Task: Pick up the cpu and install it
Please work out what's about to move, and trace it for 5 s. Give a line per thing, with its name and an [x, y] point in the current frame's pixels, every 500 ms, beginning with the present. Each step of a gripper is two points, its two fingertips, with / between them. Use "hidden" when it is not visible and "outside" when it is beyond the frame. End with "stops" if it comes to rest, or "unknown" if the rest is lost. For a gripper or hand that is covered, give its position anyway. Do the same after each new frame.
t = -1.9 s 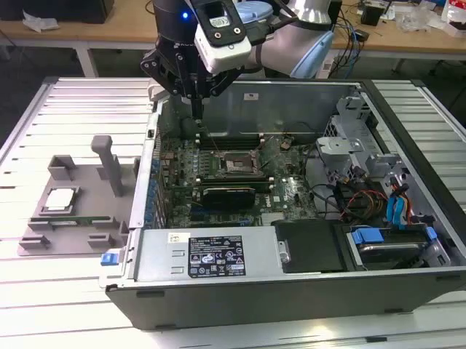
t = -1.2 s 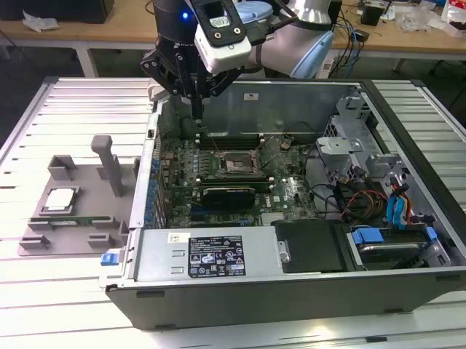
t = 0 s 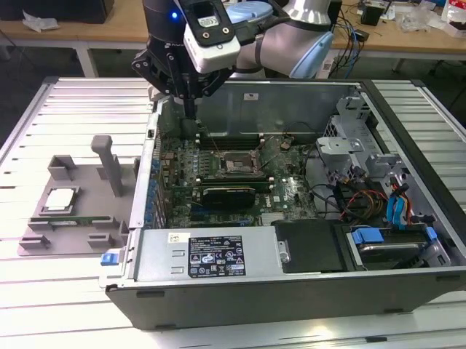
gripper: [193, 120]/[192, 120] [190, 120]/[190, 120] [188, 120]/[188, 120] [185, 120]/[184, 120] [178, 121]/[178, 121] [174, 121]/[174, 121] [166, 121]/[166, 121] [159, 121]/[159, 121] [150, 121]/[150, 121] [139, 121]/[138, 121] [130, 121]/[129, 121]

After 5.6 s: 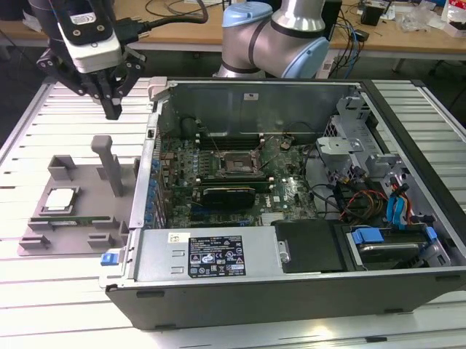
gripper: [119, 121]/[119, 121] [112, 121]/[112, 121] [106, 122]/[106, 121] [101, 122]/[101, 122] [96, 122]/[95, 122] [89, 122]/[88, 122] [75, 122]/[75, 122] [62, 123]/[61, 123] [58, 123]/[58, 123] [57, 123]/[57, 123] [58, 128]/[57, 128]

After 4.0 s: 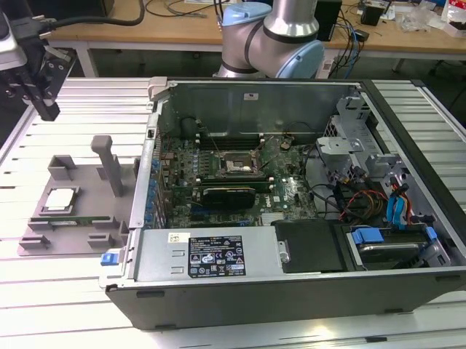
gripper: [58, 123]/[58, 123] [57, 123]/[57, 123] [58, 128]/[57, 128] [54, 131]/[54, 131] [57, 135]/[56, 135] [57, 136]/[57, 136] [57, 136]/[57, 136] [57, 136]/[57, 136] [55, 136]/[55, 136] [49, 136]/[49, 136] [46, 136]/[45, 136]

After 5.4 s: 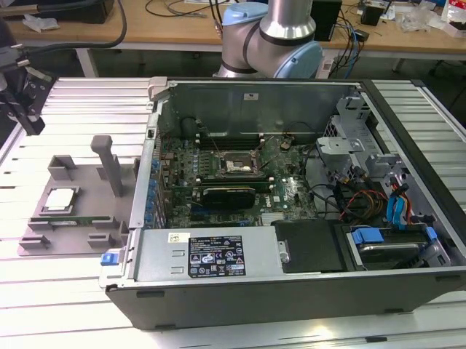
gripper: [43, 136]/[43, 136] [40, 138]/[40, 138] [44, 145]/[44, 145] [45, 150]/[45, 150] [46, 152]/[46, 152] [48, 155]/[47, 155] [50, 158]/[49, 158] [53, 164]/[52, 164] [55, 169]/[55, 169] [57, 172]/[56, 172] [59, 176]/[58, 176]

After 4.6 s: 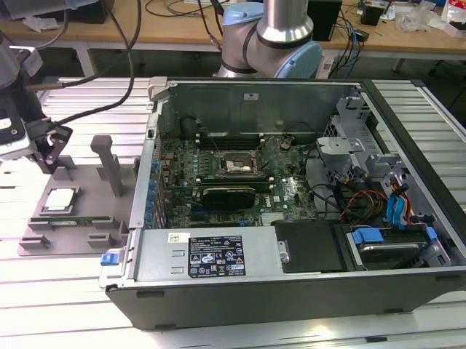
gripper: [57, 173]/[57, 173] [59, 177]/[59, 177] [58, 180]/[57, 180] [58, 185]/[58, 185] [59, 189]/[59, 189] [60, 190]/[59, 190] [62, 191]/[57, 191] [70, 190]/[49, 190] [75, 193]/[47, 193] [77, 198]/[49, 198] [78, 200]/[51, 200]

